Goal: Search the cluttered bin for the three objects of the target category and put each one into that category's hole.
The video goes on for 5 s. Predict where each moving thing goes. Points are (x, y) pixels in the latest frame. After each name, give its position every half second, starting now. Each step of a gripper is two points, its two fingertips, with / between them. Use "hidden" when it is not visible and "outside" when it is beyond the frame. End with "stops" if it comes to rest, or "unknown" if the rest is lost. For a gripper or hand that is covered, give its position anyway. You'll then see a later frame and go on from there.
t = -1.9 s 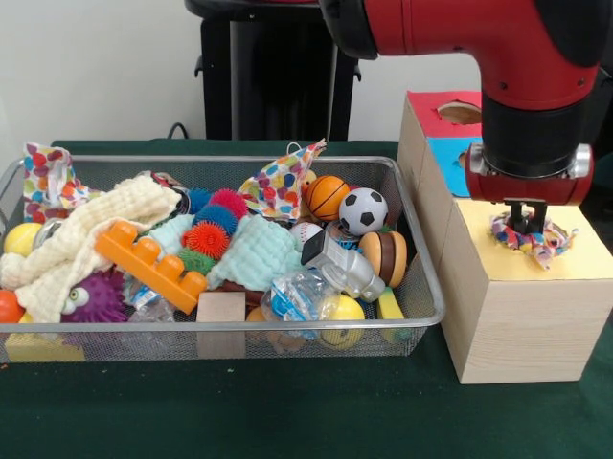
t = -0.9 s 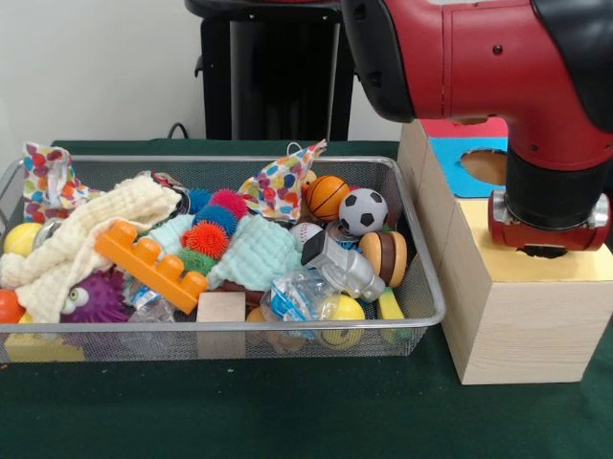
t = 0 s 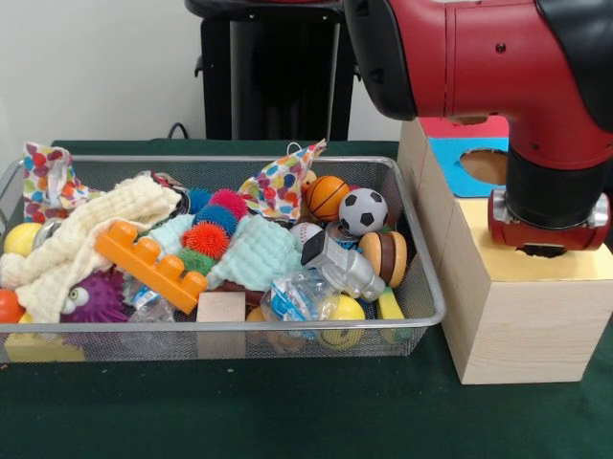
gripper: (532, 286)/(532, 286) (534, 281)/(534, 281) (544, 251)/(544, 251) (541, 242)/(541, 242) (540, 241)/(540, 241) (533, 228)/(533, 228) (485, 183)/(485, 183) (439, 166)/(439, 166) (438, 157)/(438, 157) (420, 103)/(420, 103) (335, 22)/(335, 22)

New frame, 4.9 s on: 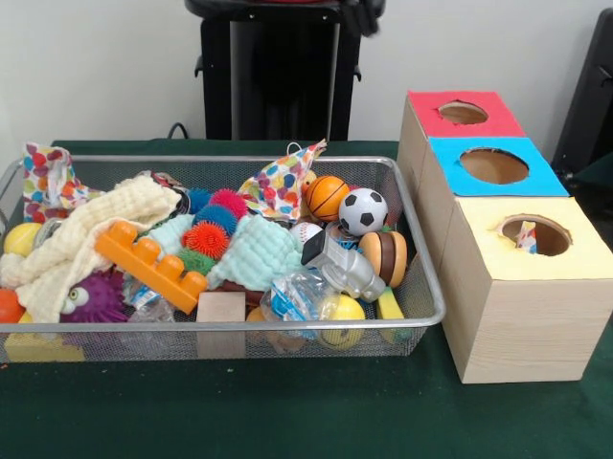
gripper: (355, 36)/(355, 36) outside outside outside outside (307, 42)/(273, 38) (304, 76)/(271, 71) (301, 106)/(269, 102) (301, 147)/(270, 143) (311, 173)/(280, 170) (337, 178)/(306, 176)

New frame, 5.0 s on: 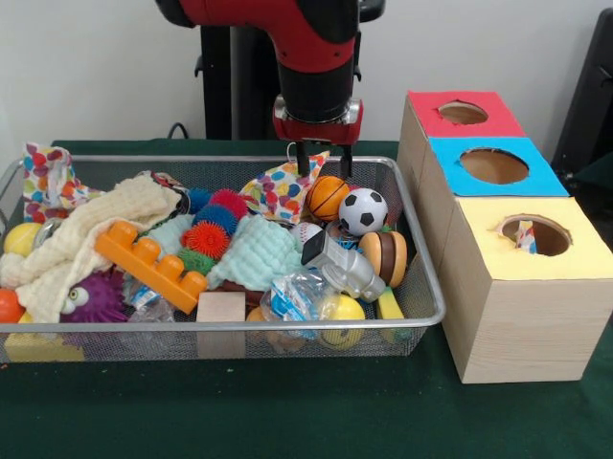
gripper: (337, 178)/(306, 176) (334, 177)/(303, 175) (317, 176)/(286, 174) (294, 174)/(294, 174) (292, 174)/(292, 174) (293, 175)/(293, 175) (297, 178)/(297, 178) (300, 179)/(300, 179) (318, 180)/(291, 178) (322, 180)/(291, 179) (327, 182)/(297, 181)

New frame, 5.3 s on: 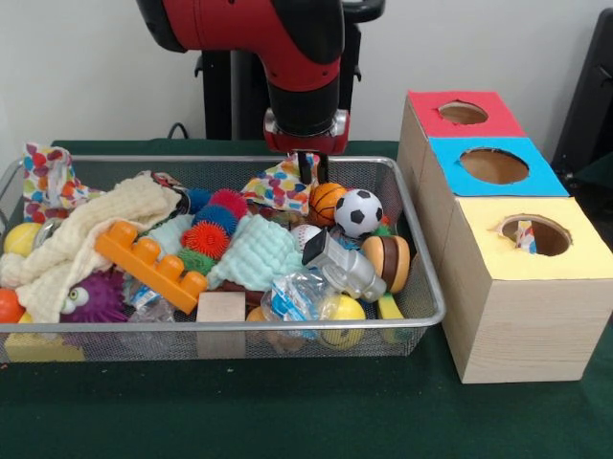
gripper: (318, 184)/(304, 183) (309, 184)/(309, 184) (306, 185)/(306, 185) (315, 181)/(315, 181) (340, 175)/(340, 175) (346, 183)/(346, 183) (327, 198)/(314, 198) (332, 210)/(302, 209) (335, 207)/(305, 206) (353, 165)/(322, 166) (347, 140)/(317, 143)

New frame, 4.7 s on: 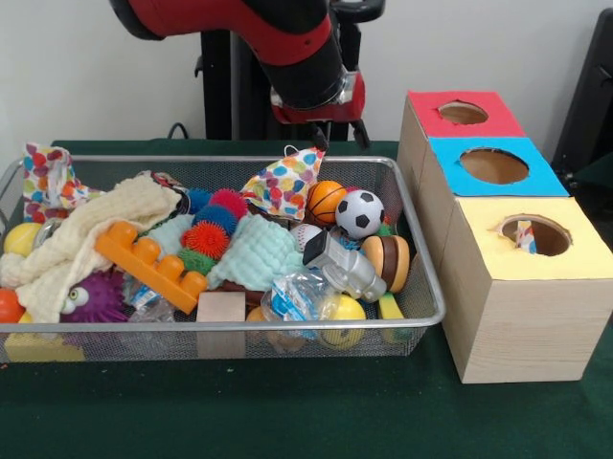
gripper: (355, 150)/(324, 151) (336, 136)/(307, 139) (324, 125)/(297, 129) (337, 133)/(312, 139) (349, 143)/(324, 147) (336, 157)/(312, 161) (323, 162)/(298, 166) (324, 162)/(299, 165) (325, 155)/(299, 159) (325, 128)/(296, 130) (328, 130)/(298, 132)

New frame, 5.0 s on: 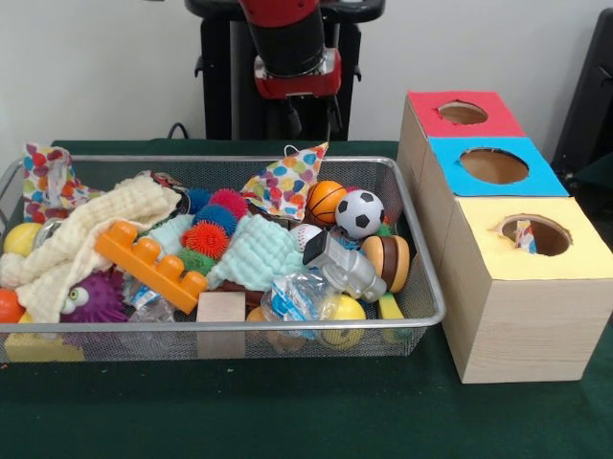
gripper: (327, 129)/(297, 132) (351, 153)/(322, 157) (359, 167)/(332, 171) (353, 169)/(326, 172) (334, 146)/(304, 148) (324, 150)/(293, 152) (348, 186)/(317, 189) (342, 193)/(322, 195) (327, 192)/(327, 192) (326, 190)/(326, 190) (321, 191)/(321, 191)

